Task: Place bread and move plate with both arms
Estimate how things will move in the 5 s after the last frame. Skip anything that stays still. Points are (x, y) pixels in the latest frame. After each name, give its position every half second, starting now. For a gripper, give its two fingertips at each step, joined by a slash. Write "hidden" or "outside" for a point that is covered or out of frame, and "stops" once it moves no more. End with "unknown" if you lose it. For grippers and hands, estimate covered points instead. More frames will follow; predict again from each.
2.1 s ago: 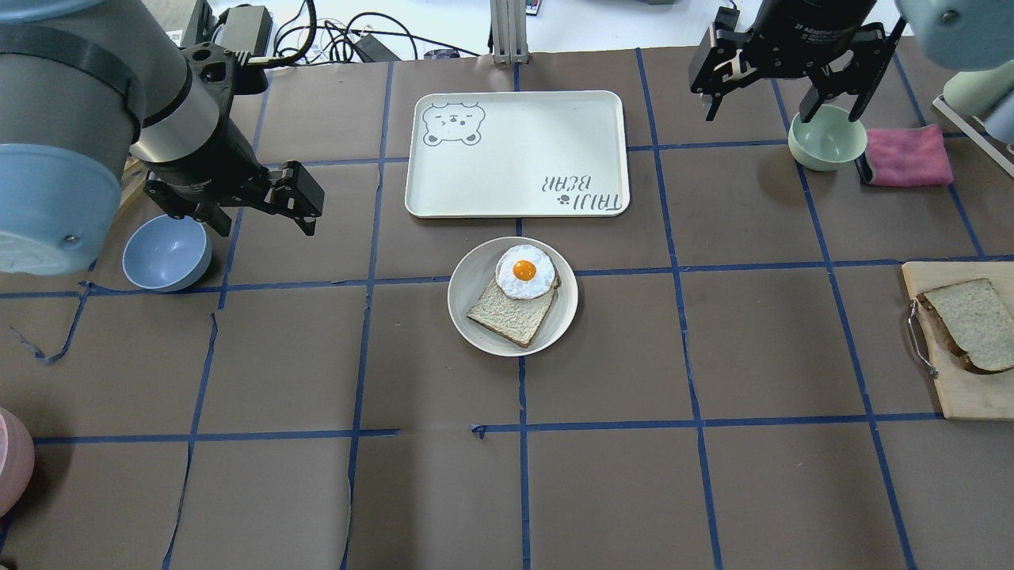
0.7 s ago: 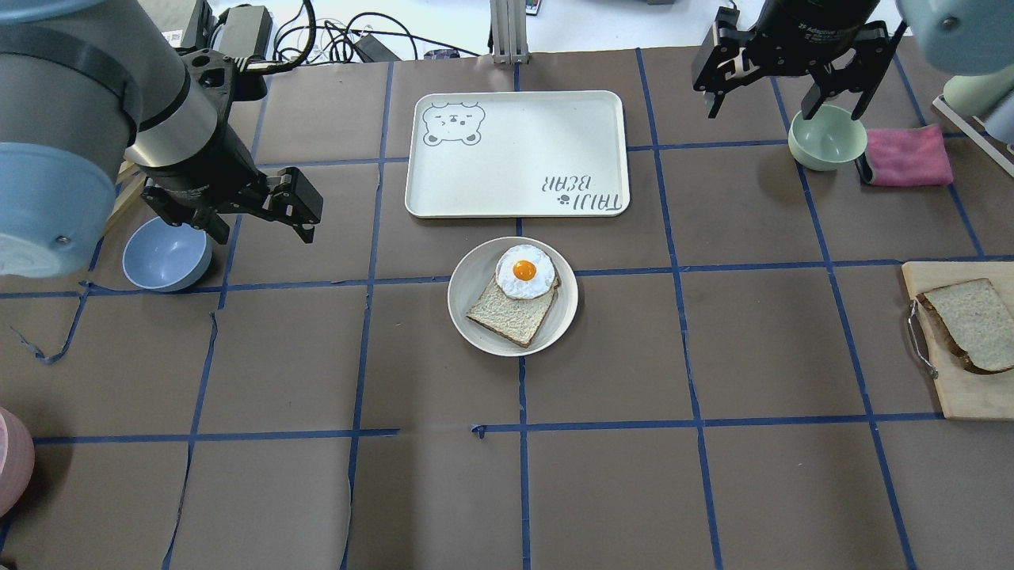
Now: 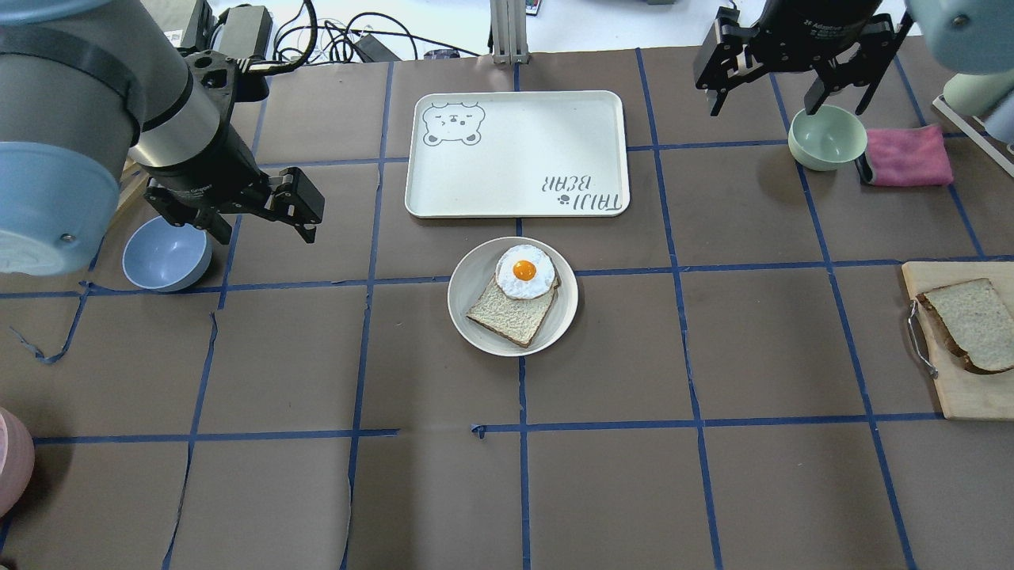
bread slice with dark crust: (973, 325) (973, 325) (973, 325) (973, 325) (973, 325) (974, 325) (979, 328) (983, 330) (988, 330) (996, 326) (1005, 312)
robot's right gripper: (716, 108)/(804, 108) (721, 110)/(809, 109) (821, 121)/(907, 124) (938, 194)/outside (926, 255)/(1002, 262) (915, 304)/(978, 298) (928, 328)/(982, 320) (928, 333)/(976, 327) (941, 332)/(963, 328) (953, 327)/(960, 326) (981, 308)/(989, 307)

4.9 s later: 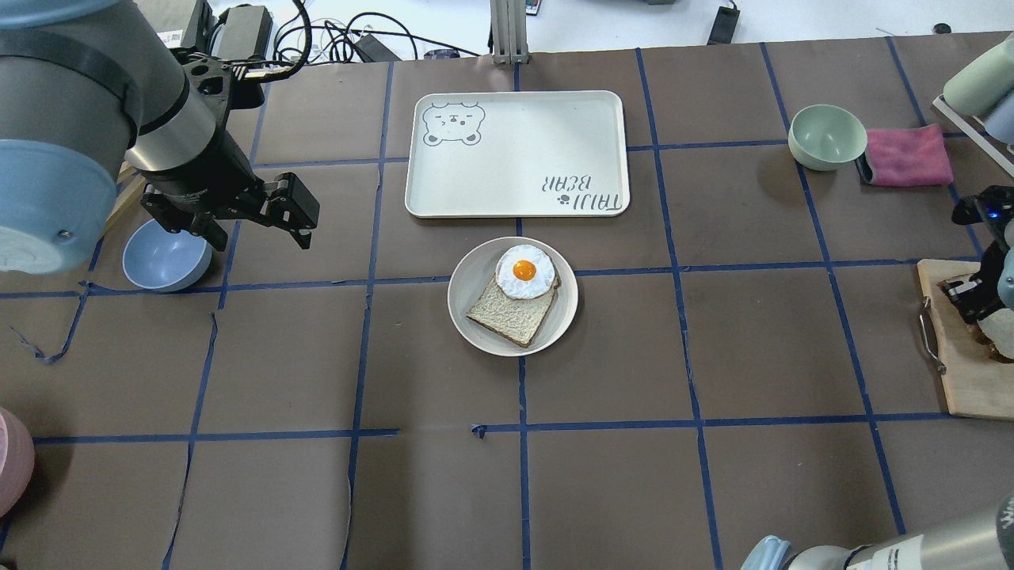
bread slice with dark crust: (1001, 323) (1003, 288) (881, 269) (653, 269) (526, 273) (521, 282) (516, 291) (513, 295) (511, 287) stops
robot's left gripper: (228, 245)/(305, 243) (229, 246)/(305, 243) (227, 246)/(304, 243) (226, 246)/(303, 242) (224, 244)/(301, 241) (224, 244)/(301, 240) (223, 244)/(300, 241) (223, 243)/(300, 240) (223, 241)/(300, 238) (220, 232)/(297, 228) (224, 224)/(297, 217)
robot's right gripper: (967, 319)/(974, 317) (992, 280)/(1000, 278) (853, 241)/(861, 240) (606, 249)/(612, 250) (493, 248)/(499, 250) (485, 267)/(491, 270) (488, 273)/(494, 276) (487, 268)/(495, 273) (477, 231)/(521, 252) (600, 170)/(660, 181) (721, 143)/(799, 139)

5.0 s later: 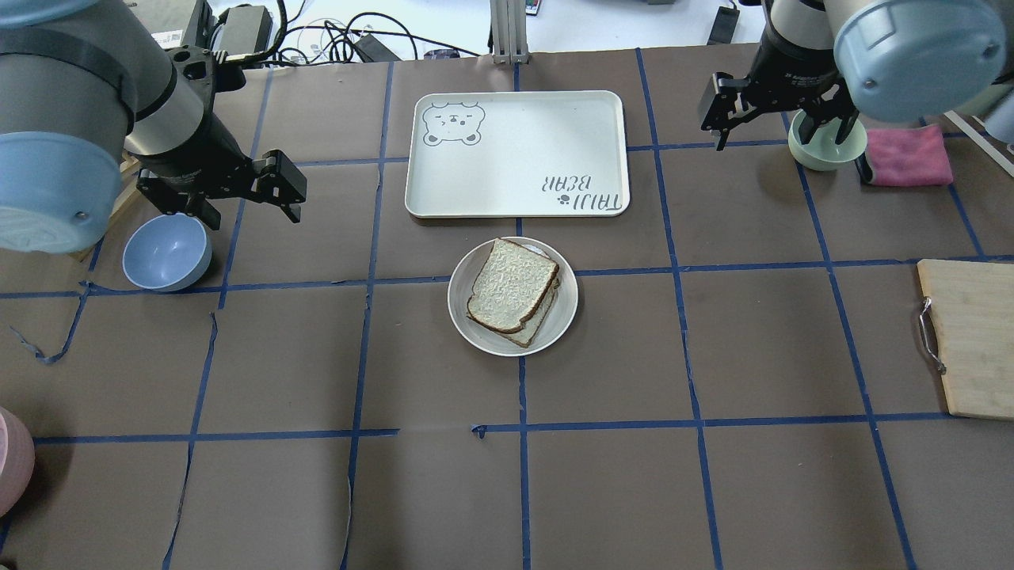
bread slice with dark crust: (512, 285) (512, 285) (512, 285) (511, 285) (510, 284) (508, 282) (505, 267) (499, 227) (492, 187) (490, 155) (505, 142)
round white plate: (512, 296) (512, 296) (512, 296) (511, 296) (511, 295) (510, 293) (507, 278) (500, 240) (494, 199) (493, 166) (510, 150)
pale square bread slice: (513, 307) (513, 307) (513, 307) (513, 306) (512, 305) (511, 303) (509, 287) (502, 248) (495, 207) (493, 171) (510, 155)
robot's left gripper: (224, 224)/(297, 217) (301, 226)/(363, 217) (365, 256)/(421, 249) (411, 281)/(459, 277) (429, 295)/(468, 292) (448, 292)/(454, 292) (446, 281)/(449, 281) (441, 246)/(444, 245) (427, 205)/(430, 204) (432, 172)/(434, 171) (453, 162)/(455, 161)
robot's right gripper: (721, 143)/(799, 139) (710, 140)/(794, 130) (703, 142)/(787, 133) (690, 144)/(772, 136) stops

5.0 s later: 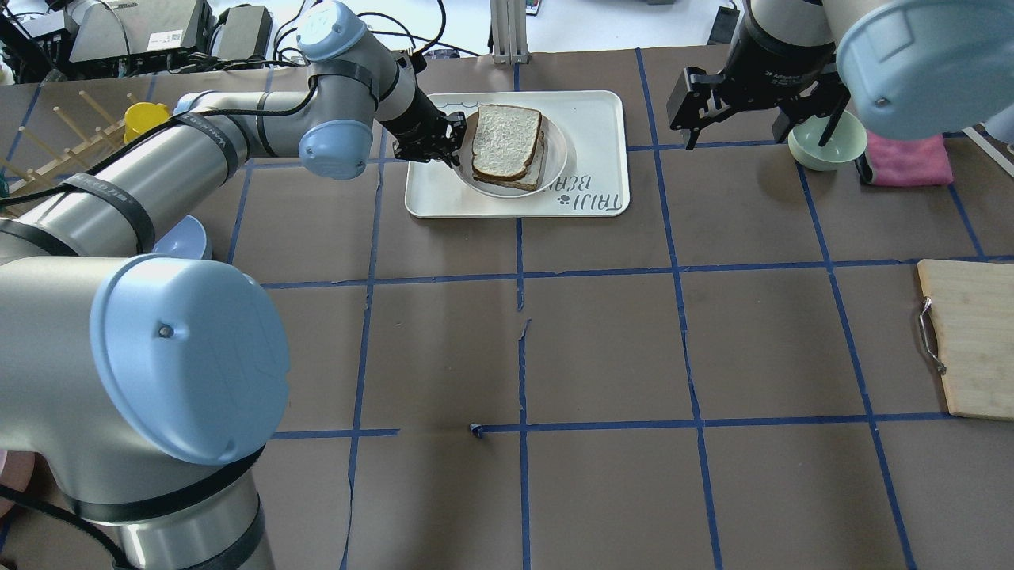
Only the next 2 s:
robot's left gripper: (453, 162)/(455, 161) (466, 162)/(484, 153) (413, 155)/(462, 136) (318, 158)/(381, 146) (266, 200)/(338, 189)

